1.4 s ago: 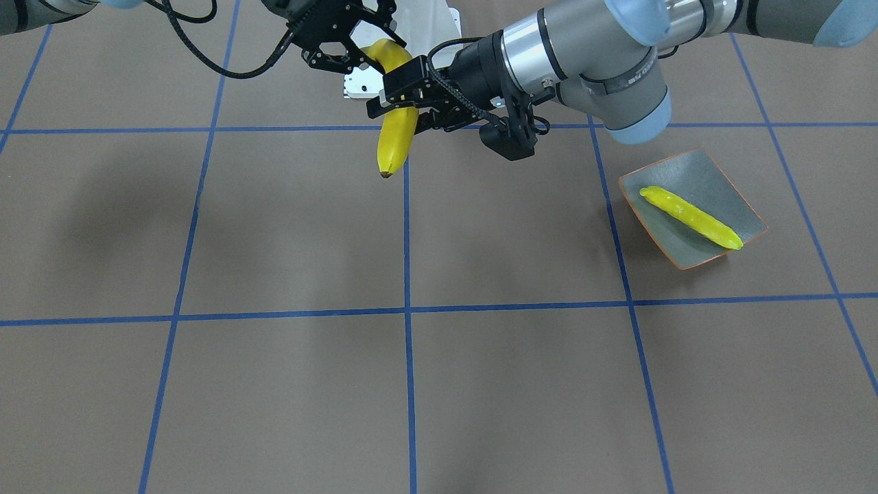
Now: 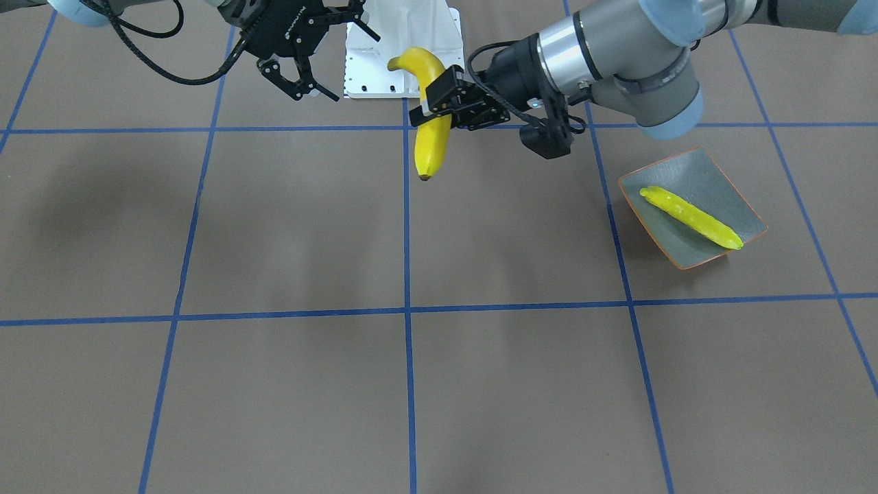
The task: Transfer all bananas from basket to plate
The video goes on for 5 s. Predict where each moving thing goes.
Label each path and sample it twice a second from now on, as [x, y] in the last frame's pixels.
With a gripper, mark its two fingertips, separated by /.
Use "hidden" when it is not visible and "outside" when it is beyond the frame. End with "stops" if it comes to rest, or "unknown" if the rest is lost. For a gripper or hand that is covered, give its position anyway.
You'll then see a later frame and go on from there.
straighter yellow banana: [691, 217] [691, 217] [691, 217] [691, 217] [691, 217] [691, 217] [691, 217] [695, 212] [699, 207] stops
curved yellow banana: [431, 110] [519, 130] [608, 151] [697, 172] [707, 186] [716, 199] [718, 202] [707, 202] [697, 202] [687, 202] [687, 202]
robot's left gripper: [449, 134]/[432, 126] [583, 162]/[570, 159] [667, 175]/[659, 178] [692, 187]/[686, 193] [709, 205]/[702, 211] [715, 214]/[709, 220] [717, 216]/[711, 222] [728, 211]/[714, 224] [730, 211]/[717, 222] [805, 223]/[794, 226] outside/[877, 239]
robot's right gripper: [368, 49]/[330, 101] [330, 73]/[288, 118] [306, 91]/[262, 131] [267, 122]/[221, 153] [258, 128]/[212, 158] [251, 130]/[204, 159] [240, 136]/[192, 163] [236, 139]/[189, 165] [221, 143]/[173, 168] [119, 174]/[68, 189] outside

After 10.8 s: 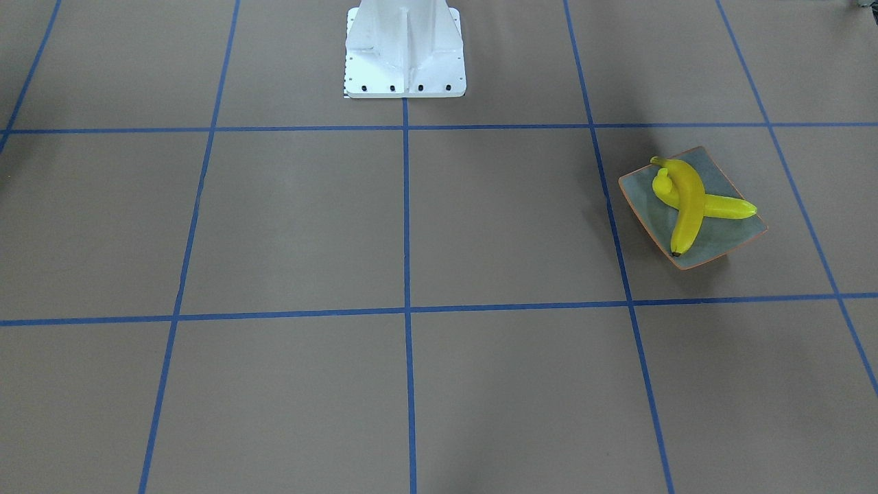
curved yellow banana: hidden hidden hidden hidden hidden [23, 188] [72, 181] [160, 169] [248, 157] [303, 148] [340, 140]
robot's left gripper: outside outside outside outside outside [854, 207]/[823, 195] [735, 215]/[698, 197] [608, 182]/[567, 155] [516, 130]/[474, 92] [464, 100]/[426, 54] [433, 90]/[396, 43]
robot's right gripper: outside outside outside outside outside outside [91, 203]/[64, 207] [186, 189]/[160, 194] [273, 174]/[248, 179] [320, 166]/[295, 169] [356, 158]/[332, 162]

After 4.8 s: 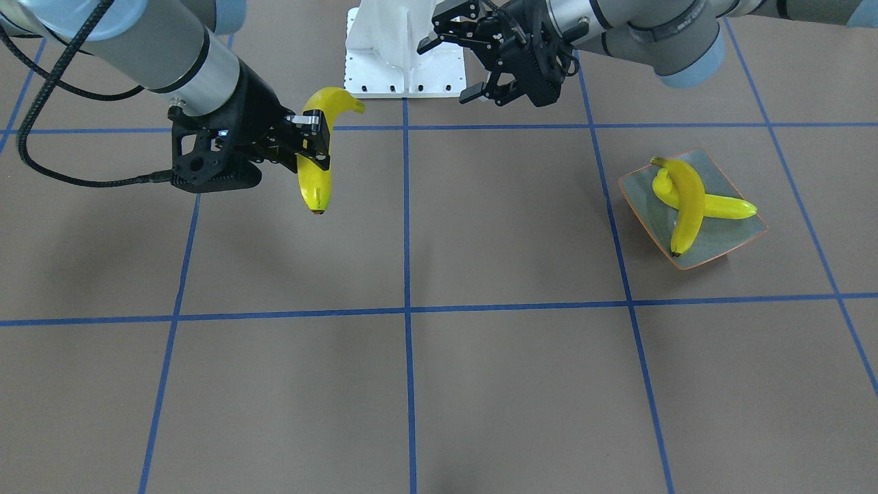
curved yellow banana: [318, 144] [354, 136] [370, 129] [378, 123] [386, 116] [392, 115] [444, 126] [496, 138] [555, 151] [678, 183] [776, 209]
robot's left gripper: [447, 91]/[410, 44] [425, 93]/[387, 46] [406, 100]/[367, 53] [403, 100]/[365, 55] [401, 99]/[364, 56] [387, 89]/[366, 65] [384, 83]/[366, 63] [417, 87]/[399, 68] [542, 129]/[526, 117] [708, 166]/[692, 158] [758, 194]/[742, 187]
robot's right gripper: [341, 159]/[316, 162] [368, 155]/[344, 160] [380, 146]/[356, 152] [388, 138]/[363, 145] [395, 129]/[371, 138] [397, 127]/[373, 136] [405, 120]/[361, 139] [374, 121]/[321, 144] [308, 158]/[256, 173] [272, 192]/[221, 200] [256, 201]/[206, 206]

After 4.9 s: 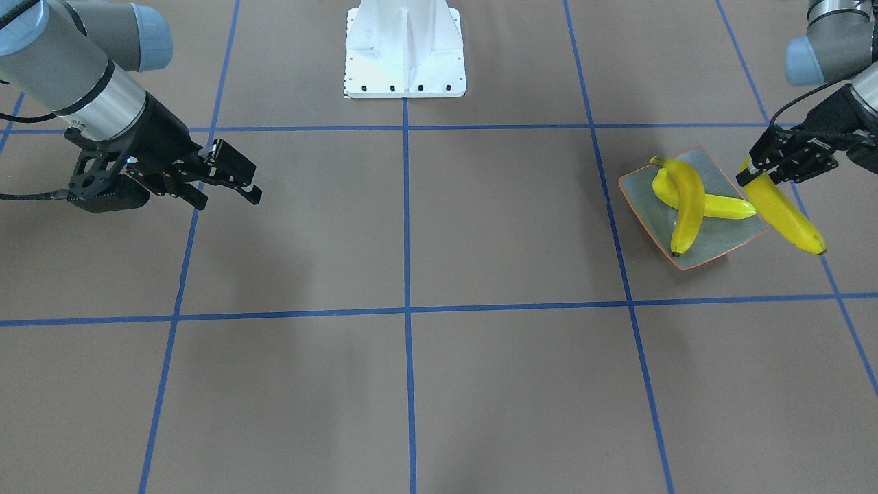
curved yellow banana: [779, 209] [764, 211] [748, 213] [733, 215] [725, 215] [718, 215] stops
robot's left gripper: [756, 190]/[739, 183] [745, 197]/[728, 190] [725, 194]/[709, 186] [719, 193]/[703, 186] [716, 194]/[699, 186] [716, 195]/[694, 185] [724, 197]/[688, 179] [733, 187]/[697, 168] [746, 189]/[710, 169] [771, 205]/[733, 187] [772, 210]/[732, 191]
robot's right gripper: [258, 200]/[208, 205] [249, 206]/[199, 210] [245, 209]/[195, 212] [243, 210]/[193, 213] [244, 209]/[194, 211] [245, 208]/[195, 211] [247, 207]/[197, 210] [248, 208]/[198, 211] [228, 213]/[179, 214] [99, 231]/[48, 229] outside

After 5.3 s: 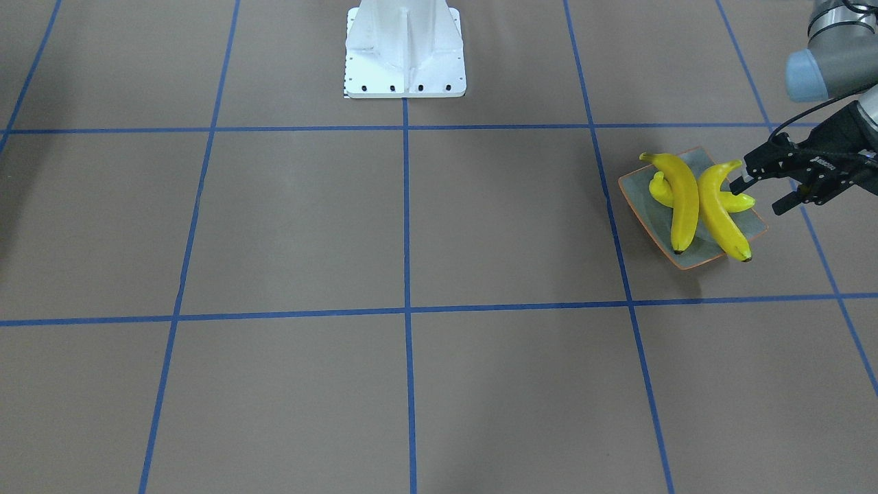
robot's left gripper: [772, 211]/[732, 192] [773, 211]/[733, 192] [774, 210]/[733, 191] [775, 210]/[734, 191] [775, 210]/[734, 190] [777, 210]/[736, 190] [779, 210]/[738, 190] [781, 208]/[739, 188] stops

